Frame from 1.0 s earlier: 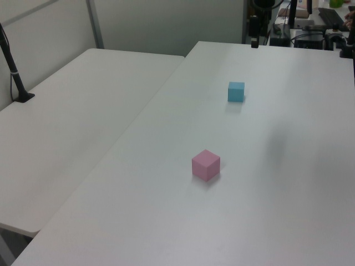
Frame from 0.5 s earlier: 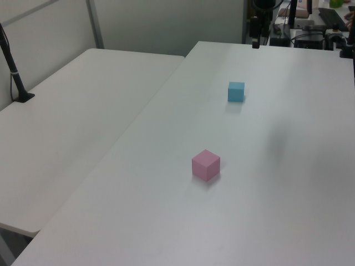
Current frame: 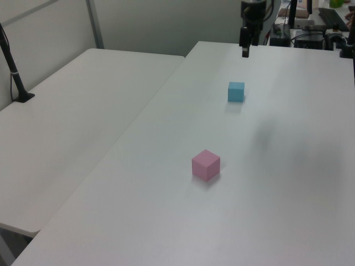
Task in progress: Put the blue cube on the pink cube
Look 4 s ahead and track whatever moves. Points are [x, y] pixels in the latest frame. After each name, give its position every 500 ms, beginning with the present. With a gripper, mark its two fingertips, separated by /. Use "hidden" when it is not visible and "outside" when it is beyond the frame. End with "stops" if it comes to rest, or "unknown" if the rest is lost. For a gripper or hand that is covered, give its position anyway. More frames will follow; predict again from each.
blue cube: [236, 92] [236, 92] [236, 92] [230, 94] [214, 101] [209, 132] [205, 150] [202, 152] [202, 152]
gripper: [255, 47]/[246, 57] [248, 63]/[240, 73] [245, 79]/[241, 90] [235, 90]/[233, 98] [217, 92]/[214, 100] [211, 129]/[208, 140] [207, 145]/[205, 156] [206, 146]/[203, 159] [216, 106]/[211, 123]

